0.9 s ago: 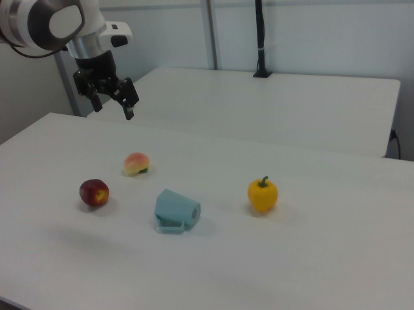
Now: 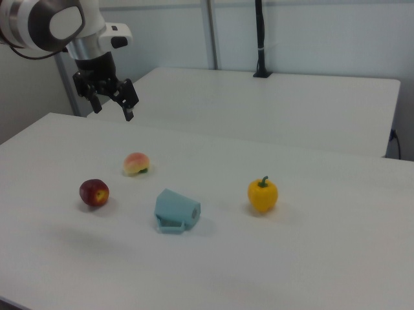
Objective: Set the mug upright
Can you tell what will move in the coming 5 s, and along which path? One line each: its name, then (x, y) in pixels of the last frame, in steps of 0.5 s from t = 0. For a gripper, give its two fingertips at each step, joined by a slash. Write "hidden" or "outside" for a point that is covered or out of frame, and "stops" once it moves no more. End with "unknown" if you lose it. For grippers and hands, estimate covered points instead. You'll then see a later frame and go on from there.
light blue hexagonal mug: (177, 211) (177, 211) (177, 211) (177, 211) (177, 211) (177, 211) (177, 211) (177, 211) (179, 211) (183, 213) (187, 214)
gripper: (119, 121)/(90, 114) (120, 121)/(90, 114) (120, 121)/(90, 114) (118, 119)/(88, 112) (121, 117)/(91, 109) (130, 134)/(105, 132) (136, 164)/(116, 165) (152, 192)/(135, 197) (169, 202)/(153, 210) (188, 211)/(172, 219) (187, 209)/(182, 212)

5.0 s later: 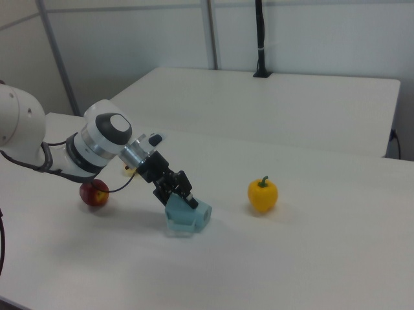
light blue hexagonal mug: (188, 214) (174, 201) (160, 188) (168, 192) (181, 199) (186, 206) stops
gripper: (188, 210)/(181, 213) (175, 208)/(173, 209) (163, 194)/(161, 194) (171, 193)/(169, 192) (189, 208)/(186, 207) (194, 216)/(191, 215) (196, 218)/(192, 217) (209, 208)/(183, 202) (173, 155)/(144, 146) (111, 117)/(84, 107) (108, 122)/(77, 115)

